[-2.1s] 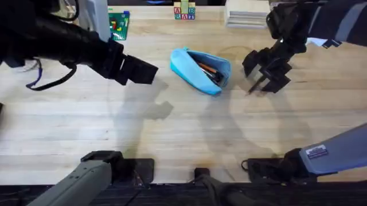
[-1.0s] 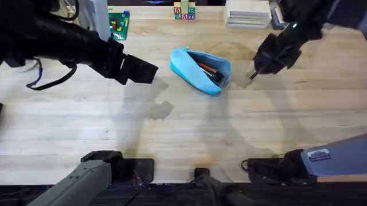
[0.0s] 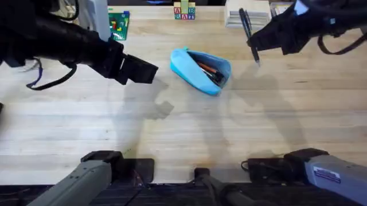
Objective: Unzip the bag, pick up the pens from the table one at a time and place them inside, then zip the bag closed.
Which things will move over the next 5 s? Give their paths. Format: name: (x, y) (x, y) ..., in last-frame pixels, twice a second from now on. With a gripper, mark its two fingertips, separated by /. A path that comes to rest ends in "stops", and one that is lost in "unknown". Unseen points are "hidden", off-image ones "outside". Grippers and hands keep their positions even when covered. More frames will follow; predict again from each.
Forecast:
black pen: (250, 37) (234, 38) (218, 41) (207, 50) (205, 60) (205, 65) (205, 67) stops
robot's left gripper: (127, 55)/(153, 70) (127, 55)/(153, 70) (127, 55)/(153, 70) (127, 55)/(153, 70) (127, 55)/(153, 70) (127, 57)/(153, 71) (127, 57)/(153, 71) (127, 57)/(153, 71) (127, 56)/(153, 70) (125, 51)/(152, 65) (124, 42)/(152, 58)
robot's right gripper: (249, 39)/(249, 39) (237, 34)/(237, 34) (218, 43)/(218, 43) (205, 53)/(205, 52) (206, 60)/(206, 60) (204, 66)/(204, 66) (205, 70)/(205, 70) (199, 78)/(210, 62) (197, 76)/(211, 63) (211, 53)/(234, 41) (218, 55)/(243, 44)

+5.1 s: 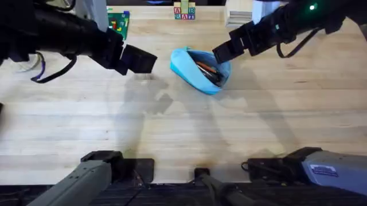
robot's right gripper: (218, 57)/(243, 45) (220, 57)/(246, 48) (209, 31)/(241, 24) (193, 24)/(224, 23) (184, 22)/(212, 26) (180, 29)/(207, 34) (179, 42)/(202, 47) (180, 42)/(201, 48) (181, 46)/(199, 51) (187, 48)/(194, 49) (190, 48)/(191, 49)

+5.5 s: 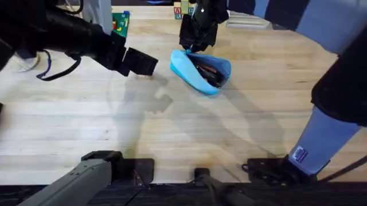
robot's left gripper: (127, 48)/(153, 63) (127, 48)/(153, 63) (127, 48)/(152, 63) (129, 49)/(153, 65) (137, 44)/(158, 61) (138, 44)/(158, 63) (139, 31)/(154, 56) (151, 28)/(160, 56) (156, 24)/(163, 50) (158, 17)/(164, 42) (165, 21)/(169, 43)
robot's right gripper: (190, 48)/(190, 48) (189, 42)/(189, 42) (188, 41)/(189, 41) (188, 38)/(188, 38) stops

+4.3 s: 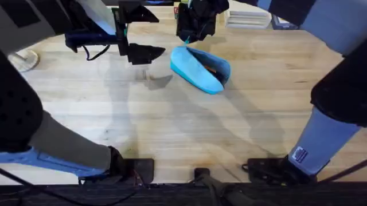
robot's left gripper: (157, 20)/(164, 46) (160, 18)/(165, 41) (167, 29)/(170, 48) (176, 40)/(179, 57) (178, 46)/(181, 61) (178, 45)/(181, 61) (174, 43)/(178, 58) (178, 44)/(181, 60) (178, 44)/(181, 59) (179, 51)/(179, 51) (179, 51)/(179, 51)

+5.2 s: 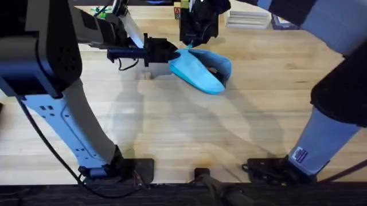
robot's right gripper: (192, 42)/(192, 42) (194, 44)/(194, 44) (198, 44)/(198, 44) (208, 42)/(208, 42) (220, 43)/(220, 43) (233, 46)/(233, 46) (240, 40)/(240, 40) (252, 48)/(253, 48) (228, 51)/(261, 52) (199, 48)/(228, 58) (189, 43)/(213, 57)

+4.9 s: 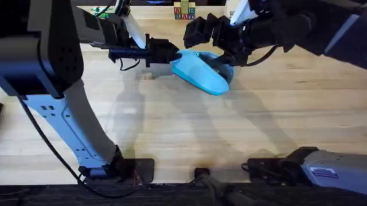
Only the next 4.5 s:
robot's right gripper: (189, 45)/(214, 58) (188, 46)/(211, 59) (185, 49)/(206, 63) (181, 41)/(201, 58) (179, 33)/(199, 51) (176, 1)/(197, 23) outside/(202, 10) (199, 23)/(223, 43) (206, 44)/(230, 62) (193, 48)/(213, 66)

